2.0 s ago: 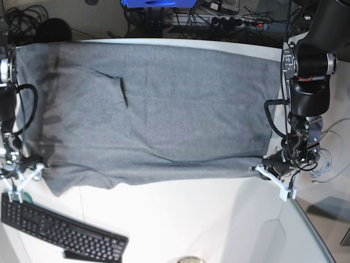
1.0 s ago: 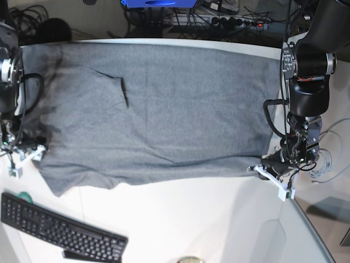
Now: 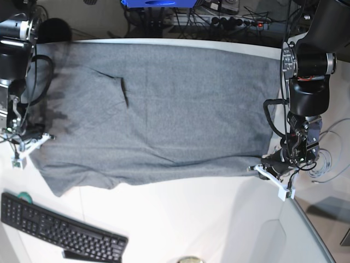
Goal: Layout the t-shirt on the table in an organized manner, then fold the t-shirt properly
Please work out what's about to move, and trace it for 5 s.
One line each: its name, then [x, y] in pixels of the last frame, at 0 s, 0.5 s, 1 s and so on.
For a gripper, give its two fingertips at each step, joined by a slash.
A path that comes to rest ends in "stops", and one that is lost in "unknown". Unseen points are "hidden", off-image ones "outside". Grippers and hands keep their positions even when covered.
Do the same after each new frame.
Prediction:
robot's right gripper: [40, 147]/[33, 145] [40, 133]/[37, 133] [38, 129]/[34, 128] [40, 149]/[40, 149] [41, 140]/[40, 140] [43, 133]/[43, 133] [43, 172]/[28, 166] [43, 168]/[30, 162] [39, 159]/[39, 159] [43, 145]/[42, 145] [45, 160]/[43, 159]

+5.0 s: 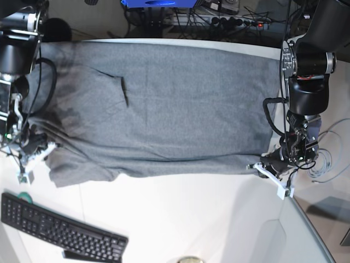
grey t-shirt: [149, 110] [149, 110] [149, 110] [148, 111] [148, 112] [149, 109] [148, 103] [147, 96] [147, 95] [147, 93] [145, 90]
robot's left gripper: [262, 174]/[261, 174] [262, 174]/[261, 174] [262, 174]/[261, 174] [262, 179]/[261, 179] [263, 186]/[262, 186] [266, 168]/[265, 168] [266, 148]/[265, 148] [269, 144]/[269, 144] [268, 136]/[268, 135] [270, 130]/[269, 130] [269, 123]/[268, 123]
robot's right gripper: [45, 160]/[43, 159] [51, 175]/[37, 169] [51, 167]/[42, 164] [43, 185]/[43, 184] [46, 186]/[45, 186] [45, 179]/[45, 179] [44, 155]/[44, 155] [40, 136]/[40, 136] [38, 124]/[38, 124] [40, 115]/[39, 115] [42, 107]/[41, 107]

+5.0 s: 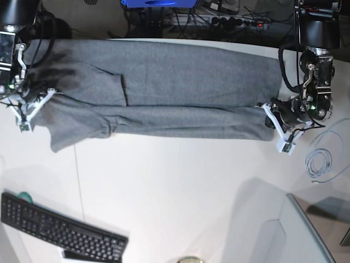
robot's left gripper: [269, 123]/[268, 123] [267, 114]/[266, 113] [268, 114]/[267, 114] [268, 115]/[267, 115] [268, 115]/[268, 115] [268, 115]/[268, 115] [268, 115]/[267, 115] [266, 117]/[265, 116] [264, 104]/[263, 104] [268, 103]/[267, 102] [298, 115]/[268, 101]
robot's right gripper: [42, 107]/[41, 107] [47, 156]/[32, 154] [57, 155]/[43, 150] [50, 151]/[50, 151] [58, 126]/[57, 126] [67, 80]/[66, 80] [70, 74]/[69, 74] [74, 79]/[62, 78] [73, 94]/[61, 92] [73, 99]/[62, 98] [65, 109]/[55, 108]

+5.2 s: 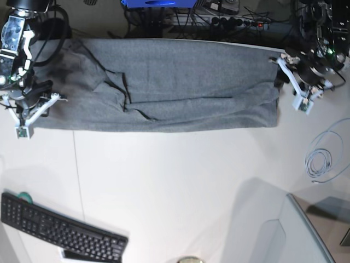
grey t-shirt: [146, 86] [145, 88] [142, 94] [142, 94] [142, 94] [142, 94] [151, 96] [180, 102] [158, 101] [156, 101] [154, 101]
robot's left gripper: [293, 94]/[276, 86] [277, 82]/[277, 82] [270, 87]/[270, 87] [312, 104]/[305, 103] [295, 93]/[271, 97] [273, 105]/[250, 106] [254, 109]/[252, 110] [301, 118]/[300, 118] [222, 118]/[220, 117] [203, 117]/[201, 116] [193, 118]/[191, 117]
robot's right gripper: [47, 117]/[41, 117] [41, 107]/[41, 107] [38, 116]/[38, 116] [43, 125]/[43, 125] [49, 116]/[49, 116] [49, 115]/[49, 115] [50, 114]/[49, 114] [49, 113]/[49, 113] [49, 118]/[49, 118] stops

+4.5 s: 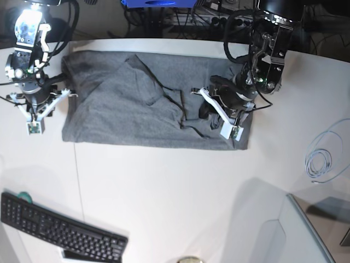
robot's left gripper: [203, 117]/[201, 116] [193, 118]/[191, 117] [193, 117]/[191, 117] [192, 117]/[190, 116] [192, 116]/[190, 116] [188, 112]/[166, 103] [148, 113]/[127, 99] [204, 120]/[204, 120] [290, 105]/[289, 105] [280, 103]/[280, 103] [242, 104]/[242, 104]
robot's right gripper: [48, 118]/[48, 118] [48, 118]/[48, 118] [48, 118]/[48, 118] [48, 118]/[48, 118] [48, 120]/[48, 120] [48, 120]/[48, 120] [48, 119]/[48, 119] [48, 124]/[48, 124] [40, 126]/[30, 113] [74, 109]/[63, 99] [95, 104]/[85, 98]

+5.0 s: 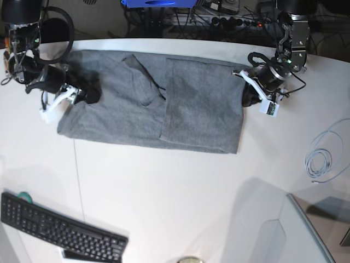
grey t-shirt: [151, 101] [166, 103] [181, 104] [183, 103] [185, 103] [186, 103] stops
robot's left gripper: [242, 104]/[242, 104] [230, 103]/[230, 103] [222, 107]/[222, 107] [219, 105]/[218, 105] [219, 104]/[219, 104] [224, 102]/[224, 102] [300, 90]/[299, 90] [321, 83]/[321, 83] stops
robot's right gripper: [95, 104]/[85, 98] [94, 121]/[93, 121] [156, 118]/[154, 118] [177, 120]/[176, 120] [197, 115]/[195, 115] [199, 118]/[197, 118] [219, 112]/[203, 114] [238, 108]/[222, 113] [228, 145]/[217, 148] [155, 115]/[155, 115] [174, 116]/[174, 116]

